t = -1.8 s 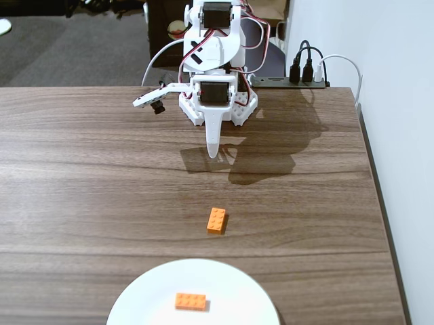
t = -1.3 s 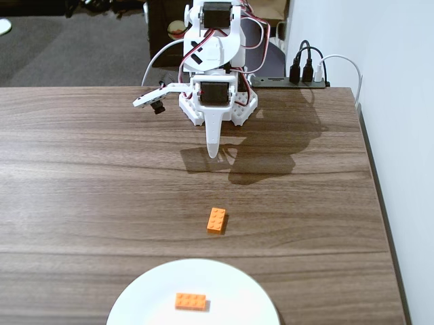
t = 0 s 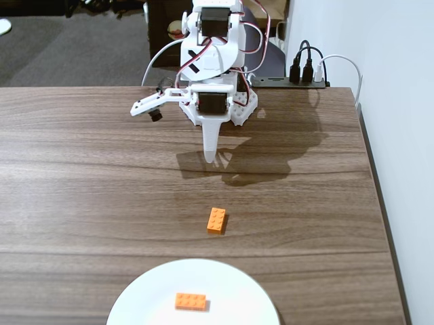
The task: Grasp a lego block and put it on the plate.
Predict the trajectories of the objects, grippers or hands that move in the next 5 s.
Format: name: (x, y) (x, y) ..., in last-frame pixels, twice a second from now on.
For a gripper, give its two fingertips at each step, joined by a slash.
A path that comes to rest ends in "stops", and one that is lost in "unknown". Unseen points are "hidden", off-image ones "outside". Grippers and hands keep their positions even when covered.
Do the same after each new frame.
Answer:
gripper: (210, 162)/(210, 162) (203, 165)/(203, 165) (191, 175)/(191, 175) (182, 179)/(182, 179) (182, 185)/(182, 185) (193, 190)/(193, 190) (199, 196)/(199, 196) (198, 199)/(238, 206) (201, 209)/(241, 217) (204, 217)/(241, 224) (203, 221)/(237, 227)

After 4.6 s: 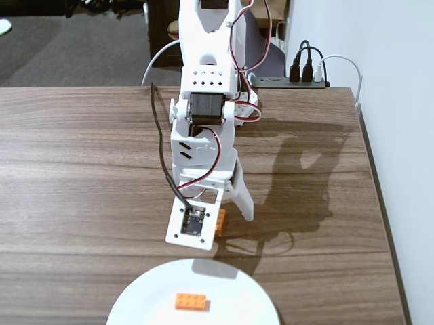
orange lego block: (216, 221) (216, 221) hidden hidden hidden hidden (205, 252) (211, 271) (219, 295) (223, 310) (223, 311)
gripper: (204, 217)/(240, 224) (203, 222)/(237, 228) (203, 223)/(221, 226) (203, 224)/(212, 225) (203, 221)/(212, 222) (200, 214)/(210, 215) (194, 246)/(204, 247) (214, 283)/(224, 284) (216, 287)/(226, 288) (216, 286)/(243, 289) (213, 267)/(240, 271)

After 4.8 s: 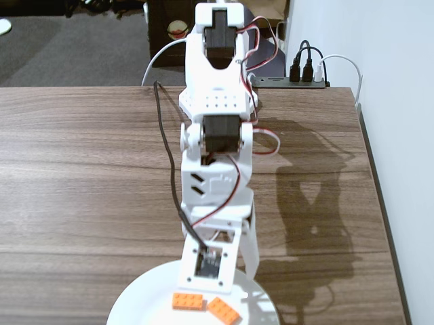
gripper: (216, 279)/(243, 282) (205, 246)/(229, 249) (205, 221)/(205, 221) (211, 197)/(211, 197) (211, 180)/(211, 180) (213, 165)/(213, 165) (212, 157)/(212, 157) stops

